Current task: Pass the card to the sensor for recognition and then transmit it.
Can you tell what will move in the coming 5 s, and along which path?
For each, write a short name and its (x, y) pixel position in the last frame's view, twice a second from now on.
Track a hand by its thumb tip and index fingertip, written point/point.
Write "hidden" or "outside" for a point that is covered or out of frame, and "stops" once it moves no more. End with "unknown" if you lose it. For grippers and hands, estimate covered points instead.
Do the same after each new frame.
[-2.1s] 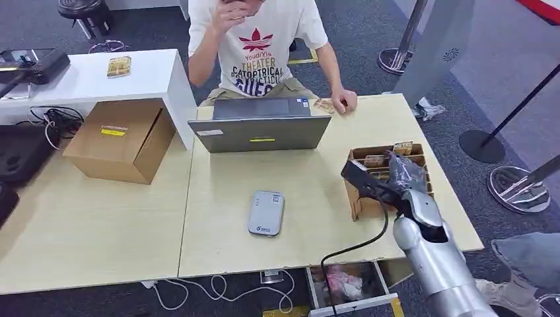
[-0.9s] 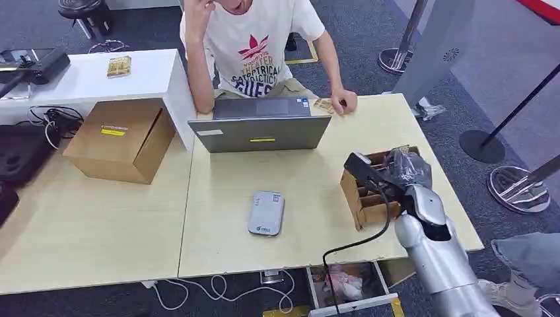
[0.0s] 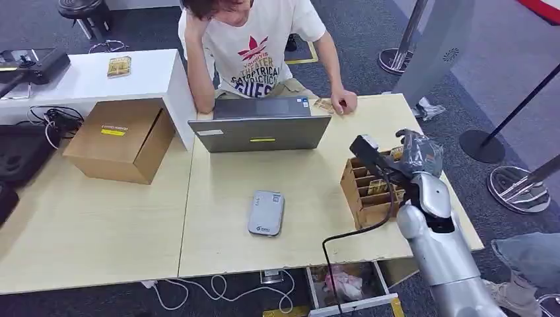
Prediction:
robot hand: (393, 152)/(396, 134) (393, 154)/(400, 129) (393, 156)/(404, 123) (367, 168)/(373, 131) (356, 178)/(365, 133) (353, 178)/(361, 133) (355, 170)/(361, 128) (357, 172)/(362, 132) (357, 176)/(362, 139) (358, 180)/(362, 146) (361, 184)/(366, 151)
human hand on the right: (341, 113)/(347, 111) (341, 113)/(347, 111) (341, 113)/(347, 111) (342, 114)/(347, 111) (342, 114)/(347, 111) (342, 114)/(347, 111) (342, 114)/(347, 111) (342, 113)/(347, 111) (341, 113)/(346, 111) (340, 112)/(346, 111) (342, 94)/(348, 96)

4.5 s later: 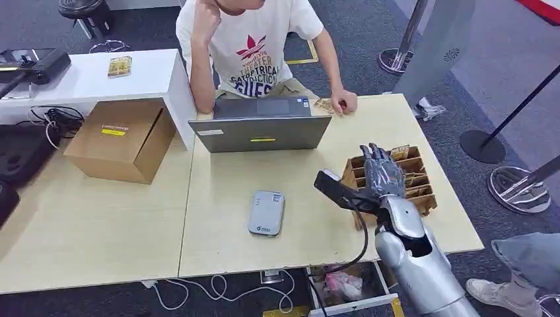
robot hand: (358, 180)/(362, 146) (361, 184)/(366, 151) (365, 187)/(370, 155) (368, 188)/(370, 159) (369, 188)/(370, 160) (369, 187)/(370, 160) (368, 178)/(374, 164) (367, 180)/(374, 166) (367, 180)/(373, 166) (371, 169)/(378, 155) (370, 166)/(376, 152)
human hand on the left: (219, 10)/(213, 2) (224, 8)/(222, 6) (228, 6)/(231, 10) (223, 44)/(219, 53) (190, 59)/(190, 70) (185, 57)/(183, 68) (189, 58)/(187, 70) (193, 60)/(183, 64) stops
human hand on the right: (340, 112)/(346, 111) (342, 94)/(348, 96) (344, 76)/(350, 82) (313, 94)/(321, 96) outside outside (277, 60)/(282, 64) (248, 99)/(253, 102) outside outside outside

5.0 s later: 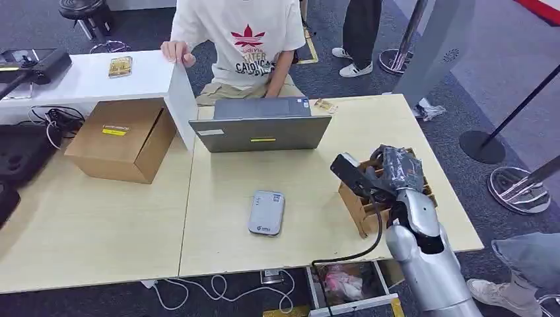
robot hand: (370, 166)/(376, 152) (374, 169)/(382, 150) (378, 173)/(388, 148) (384, 175)/(396, 144) (390, 175)/(403, 142) (384, 176)/(394, 144) (385, 174)/(394, 143) (387, 171)/(395, 148) (387, 167)/(394, 157) stops

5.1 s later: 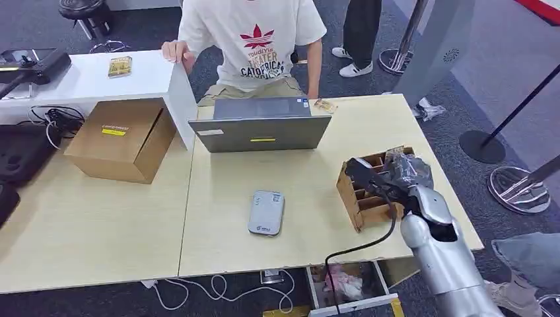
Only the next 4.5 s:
yellow printed card: (395, 156) (400, 151) hidden hidden (425, 117) (431, 110) (430, 102) (417, 103) (348, 91) (339, 96)
robot hand: (387, 164)/(392, 156) (389, 157)/(394, 147) (394, 147)/(397, 135) (404, 134)/(405, 121) (420, 121)/(421, 106) (432, 116)/(437, 104) (432, 107)/(437, 96) (425, 105)/(434, 88) (423, 104)/(446, 70) (407, 110)/(421, 67)
human hand on the left: (193, 60)/(180, 62) (193, 60)/(180, 62) (193, 60)/(180, 62) (193, 60)/(180, 62) (193, 60)/(179, 62) (193, 60)/(179, 63) (193, 60)/(179, 63) (193, 60)/(179, 63) (223, 60)/(218, 64) (266, 94)/(267, 104)
human hand on the right: outside outside outside outside (301, 67)/(309, 77) (392, 86)/(395, 100) (412, 97)/(409, 115) (409, 101)/(405, 116) (356, 89)/(363, 92) (341, 93)/(344, 97)

